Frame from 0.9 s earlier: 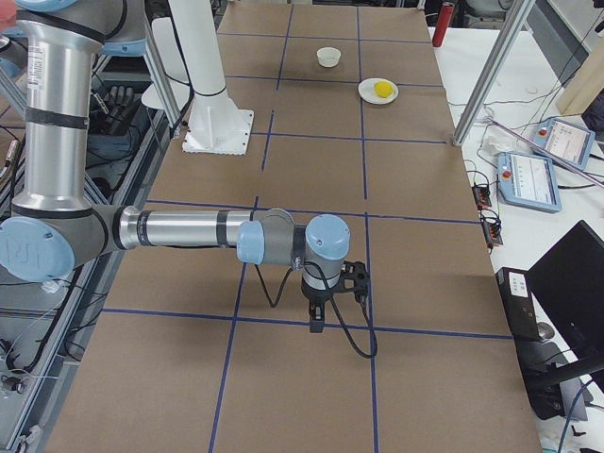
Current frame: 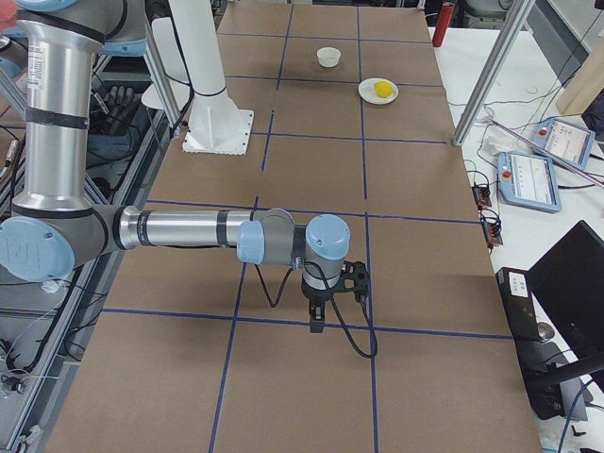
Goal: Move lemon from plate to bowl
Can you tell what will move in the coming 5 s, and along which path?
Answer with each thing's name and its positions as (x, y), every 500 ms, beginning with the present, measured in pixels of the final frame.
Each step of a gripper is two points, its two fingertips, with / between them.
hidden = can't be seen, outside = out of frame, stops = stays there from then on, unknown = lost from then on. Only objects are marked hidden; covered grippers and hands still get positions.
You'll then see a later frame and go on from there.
yellow lemon: (383, 89) (383, 89) (383, 89) (383, 89) (383, 89) (383, 88) (386, 80) (388, 72) (364, 51) (340, 34) (336, 38)
right gripper: outside outside (363, 46)/(371, 40) (378, 72)/(388, 65) (377, 83)/(387, 76) (376, 92)/(387, 84) (379, 84)/(389, 77) (381, 77)/(390, 70) (359, 56)/(366, 49) (336, 40)/(341, 33) (333, 43)/(336, 37)

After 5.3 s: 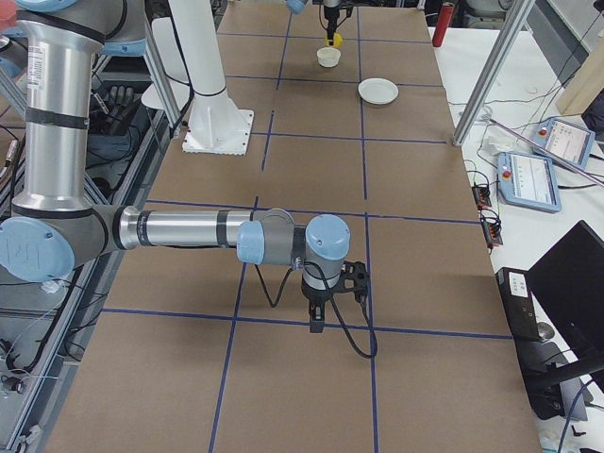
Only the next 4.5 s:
yellow lemon: (334, 41) (329, 49) (327, 55) stops

